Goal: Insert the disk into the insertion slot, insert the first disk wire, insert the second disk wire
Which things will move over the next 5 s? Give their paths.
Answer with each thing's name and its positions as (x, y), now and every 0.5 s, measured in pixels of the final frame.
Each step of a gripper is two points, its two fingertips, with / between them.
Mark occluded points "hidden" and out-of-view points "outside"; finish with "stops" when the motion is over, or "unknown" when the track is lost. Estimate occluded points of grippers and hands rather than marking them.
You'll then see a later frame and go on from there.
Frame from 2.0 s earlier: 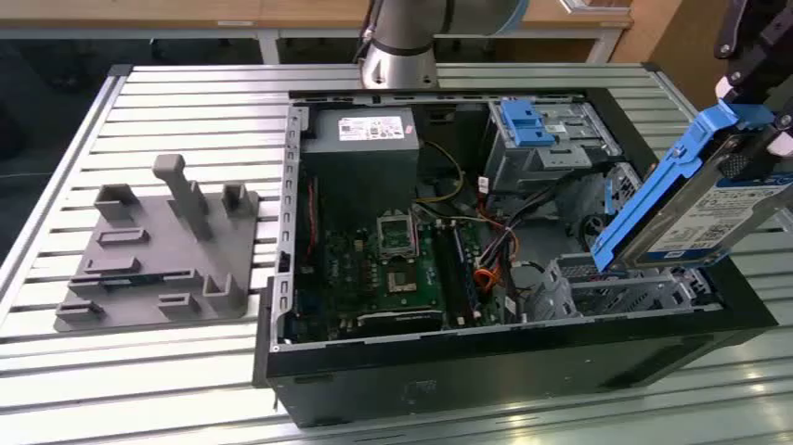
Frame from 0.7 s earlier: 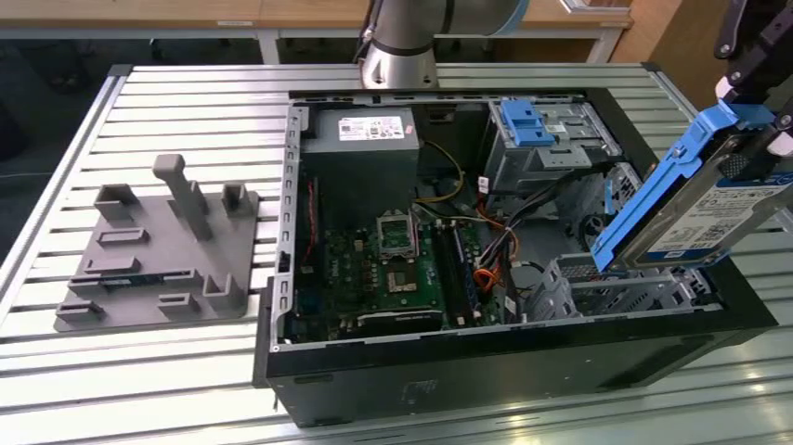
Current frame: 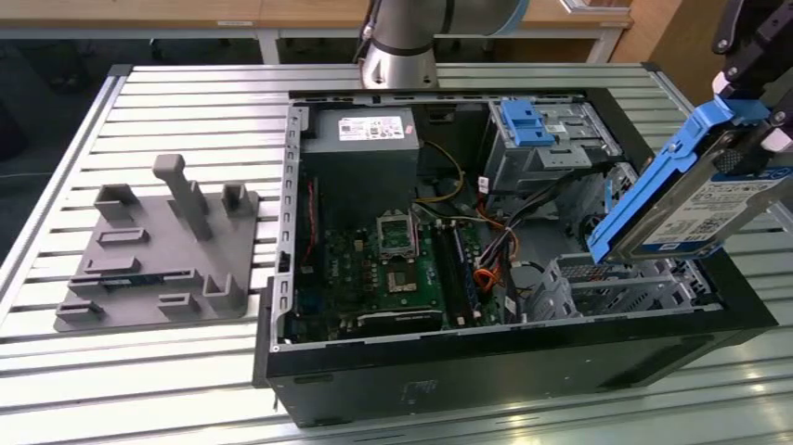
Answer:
hard disk in blue caddy: (714, 187) (710, 179) (707, 175) (707, 176) (706, 177) (705, 179) (703, 182) (701, 184) (700, 187) stops
gripper: (703, 134)/(728, 163) (697, 125)/(720, 155) (696, 124)/(719, 154) (696, 125)/(718, 155) (695, 128)/(717, 157) (694, 130)/(716, 160) (692, 133)/(713, 163) (689, 137)/(710, 167) (686, 141)/(707, 170) (684, 144)/(704, 174) (682, 147)/(702, 176)

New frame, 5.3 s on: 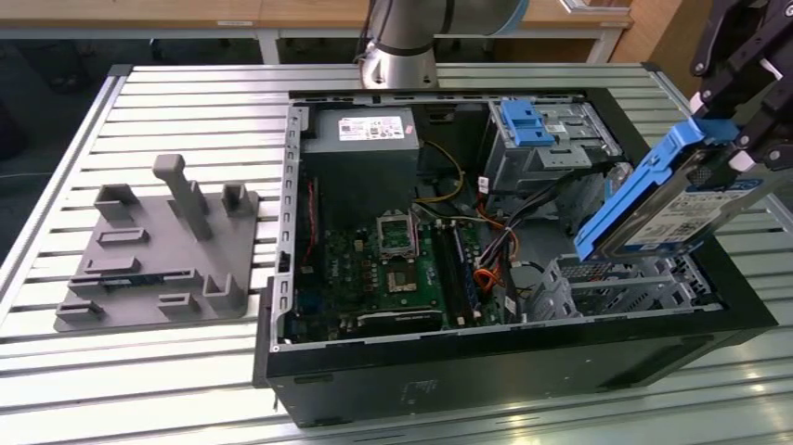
hard disk in blue caddy: (695, 193) (694, 194) (692, 195) (691, 197) (689, 200) (687, 201) (686, 203) (684, 205) (682, 206) stops
gripper: (681, 149)/(701, 178) (679, 151)/(699, 180) (677, 154)/(697, 183) (675, 156)/(694, 186) (673, 159)/(692, 188) (671, 162)/(690, 191) (668, 164)/(687, 194) (666, 166)/(684, 195) (664, 169)/(682, 197) stops

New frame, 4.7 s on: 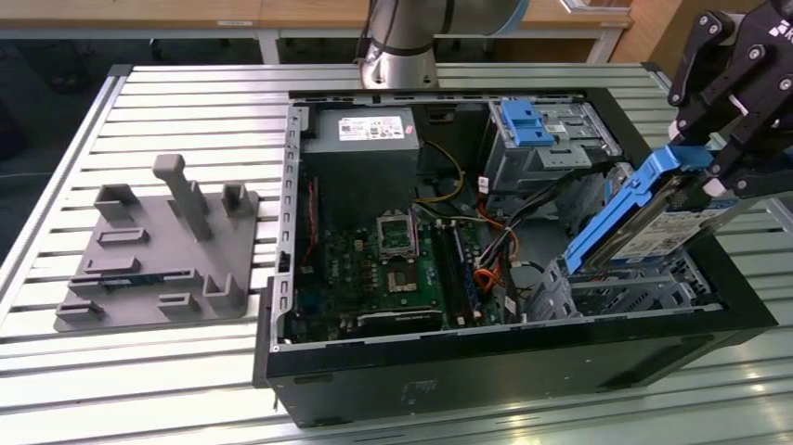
hard disk in blue caddy: (680, 209) (679, 211) (679, 212) (678, 214) (675, 216) (673, 218) (670, 220) (665, 224) (637, 249) (603, 279) (590, 290)
gripper: (661, 172)/(679, 201) (661, 175)/(679, 203) (659, 177)/(678, 205) (658, 179)/(676, 208) (656, 182)/(673, 211) (653, 185)/(671, 214) (650, 189)/(667, 218) (645, 196)/(662, 224) (640, 202)/(656, 231) (634, 199)/(658, 242) (632, 193)/(662, 247)

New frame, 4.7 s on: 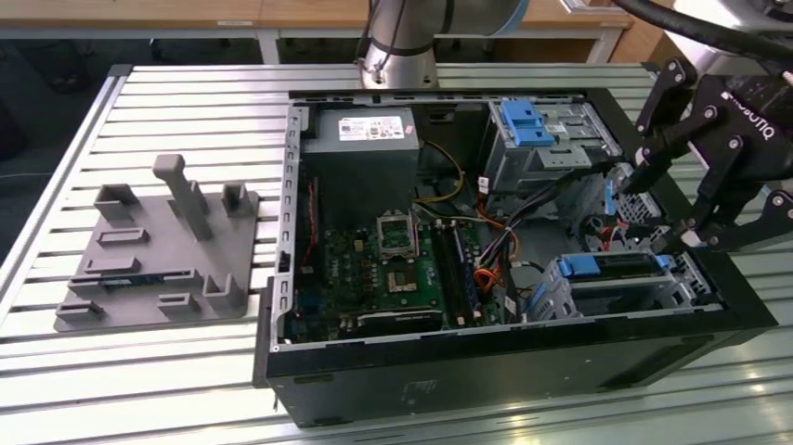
gripper: (633, 197)/(660, 244) (632, 193)/(662, 247) (632, 193)/(662, 247) (632, 193)/(662, 247) (632, 194)/(663, 248) (638, 195)/(670, 247) (645, 191)/(677, 242) (654, 188)/(687, 237) (656, 191)/(686, 240) (651, 190)/(679, 237) (647, 187)/(674, 231)

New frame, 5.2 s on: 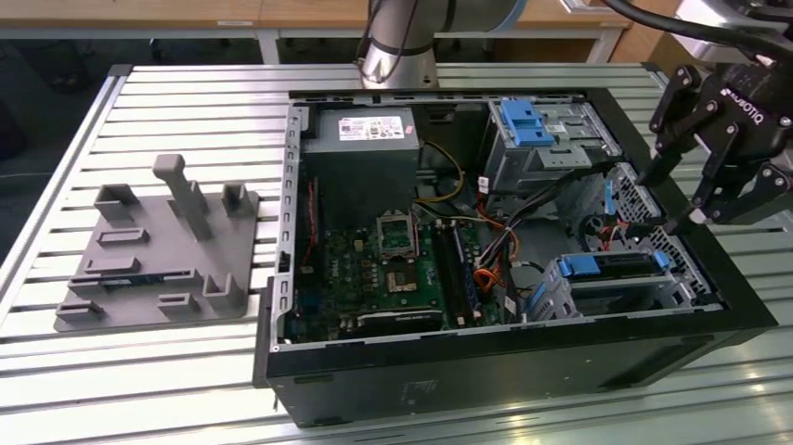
gripper: (648, 187)/(675, 230) (648, 193)/(671, 230) (645, 204)/(661, 229) (643, 212)/(656, 232) (641, 214)/(654, 235) (640, 216)/(652, 236) (639, 217)/(651, 237) (638, 218)/(650, 239) (637, 219)/(649, 240) stops

